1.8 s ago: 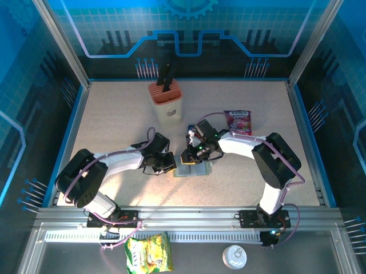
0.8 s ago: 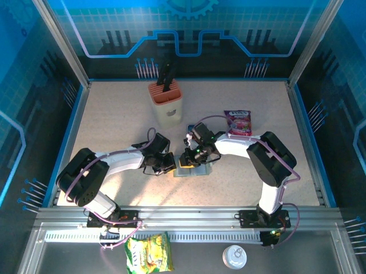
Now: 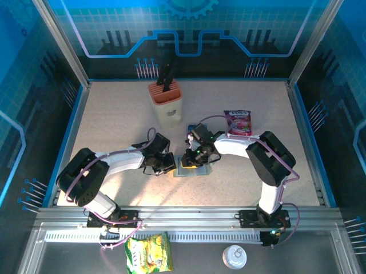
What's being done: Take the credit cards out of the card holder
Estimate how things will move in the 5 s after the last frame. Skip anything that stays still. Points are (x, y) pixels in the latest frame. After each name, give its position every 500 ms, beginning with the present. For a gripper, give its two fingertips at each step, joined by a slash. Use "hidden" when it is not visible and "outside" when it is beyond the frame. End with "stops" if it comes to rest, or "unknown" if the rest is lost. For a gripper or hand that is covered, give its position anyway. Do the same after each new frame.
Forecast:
robot's left gripper: (174, 169)/(174, 169) (174, 169)/(174, 169) (178, 165)/(178, 165) (180, 164)/(183, 161) (179, 165)/(183, 162) (180, 165)/(184, 162) (183, 165)/(185, 163) (183, 165)/(186, 163) (192, 161)/(196, 158) (197, 164)/(202, 161) (188, 161)/(192, 158)
robot's right gripper: (184, 167)/(188, 167) (185, 167)/(189, 167) (186, 167)/(190, 167) (187, 167)/(190, 167) (188, 167)/(190, 168) (188, 167)/(190, 168) (188, 167)/(190, 168) (189, 163)/(191, 164) (199, 151)/(202, 151) (207, 150)/(210, 151) (201, 154)/(204, 155)

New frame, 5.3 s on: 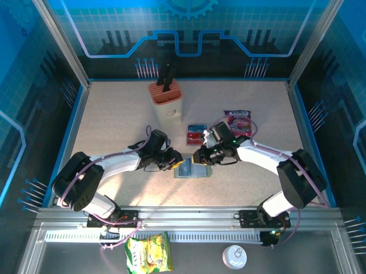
robot's left gripper: (180, 163)/(183, 161) (179, 167)/(179, 167) (178, 169)/(178, 169) (178, 169)/(178, 169) (178, 169)/(178, 169) (178, 169)/(178, 169) (181, 164)/(181, 164) (179, 168)/(179, 168) stops
robot's right gripper: (193, 162)/(196, 162) (189, 167)/(192, 167) (187, 166)/(190, 166) (187, 167)/(190, 168) (186, 167)/(189, 168) (187, 167)/(191, 168) (187, 164)/(191, 165) (188, 165)/(192, 165) (189, 167)/(193, 167) stops

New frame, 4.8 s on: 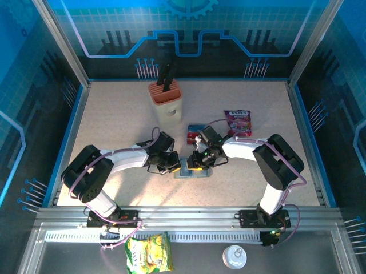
blue credit card: (186, 167) (186, 167) (186, 167) (185, 167) (185, 167) (185, 167) (184, 167) (185, 167) (191, 167) stops
robot's right gripper: (189, 168)/(193, 169) (189, 168)/(193, 169) (188, 168)/(192, 169) (190, 168)/(192, 169) (192, 168)/(194, 169) (190, 168)/(192, 169) (189, 168)/(191, 168) (190, 167)/(190, 167) (197, 168)/(197, 168) stops

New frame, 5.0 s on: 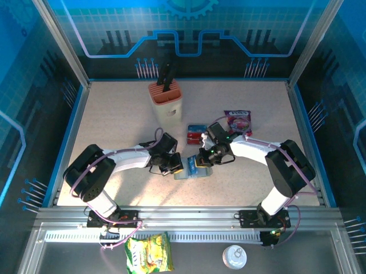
blue credit card: (193, 166) (196, 163) (205, 151) (206, 138) (202, 132) (199, 126) stops
robot's left gripper: (181, 170)/(181, 170) (181, 170)/(181, 170) (179, 170)/(179, 170) (177, 164)/(177, 164) (172, 162)/(172, 162) (168, 162)/(168, 162) (161, 160)/(164, 159) (141, 155)/(159, 148) (120, 143)/(141, 140) (114, 136)/(134, 135) (113, 126)/(133, 124)
robot's right gripper: (197, 166)/(197, 166) (199, 163)/(199, 163) (208, 151)/(208, 151) (210, 139)/(210, 139) (203, 122)/(203, 122) (202, 124)/(203, 122) (205, 130)/(207, 124) (214, 140)/(226, 126) (225, 140)/(242, 132) (233, 131)/(253, 127) (239, 129)/(258, 127)

